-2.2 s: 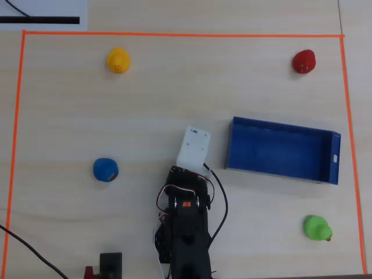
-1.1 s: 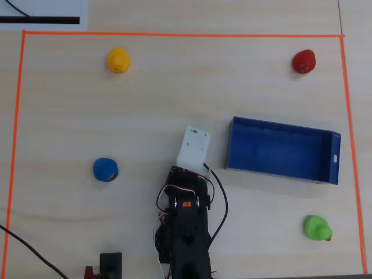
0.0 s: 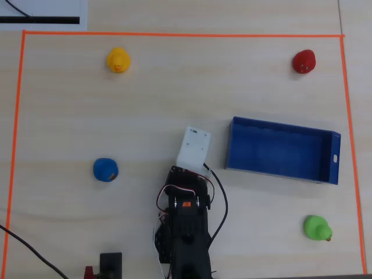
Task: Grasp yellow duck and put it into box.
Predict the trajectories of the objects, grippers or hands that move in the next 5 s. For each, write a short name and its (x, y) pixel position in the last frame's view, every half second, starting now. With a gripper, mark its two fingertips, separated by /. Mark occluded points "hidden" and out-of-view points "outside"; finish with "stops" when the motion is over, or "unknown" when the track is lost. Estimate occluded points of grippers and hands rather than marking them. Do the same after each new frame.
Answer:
gripper: (184, 171)/(184, 171) (176, 142)/(176, 142) (143, 123)/(117, 121) (124, 92)/(99, 93) (128, 65)/(101, 69) (125, 71)/(99, 76) (121, 59)/(94, 60) (120, 57)/(94, 57) (118, 54)/(93, 53) (129, 52)/(104, 51) (124, 52)/(100, 50)

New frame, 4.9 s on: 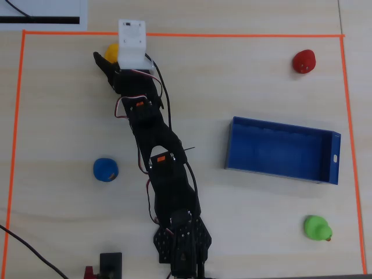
yellow rubber duck: (116, 55) (116, 55) (116, 54) (123, 53) (213, 58) hidden hidden (298, 151) (289, 159) (282, 155) (282, 155)
gripper: (124, 51)/(99, 49) (124, 51)/(100, 49) (122, 55)/(101, 54) (122, 55)/(119, 55) (219, 44)/(217, 43) (313, 104)/(311, 102) (313, 139)/(311, 137) (298, 153)/(297, 151) (295, 155)/(286, 147) (302, 114)/(294, 107) (214, 97)/(206, 95)

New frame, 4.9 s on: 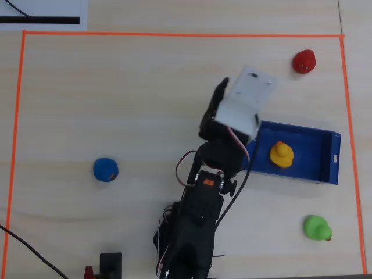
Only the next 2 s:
gripper: (236, 86)/(228, 82) (185, 138)/(179, 137) (177, 167)/(173, 166) (180, 171)/(178, 171) (180, 171)/(178, 171)

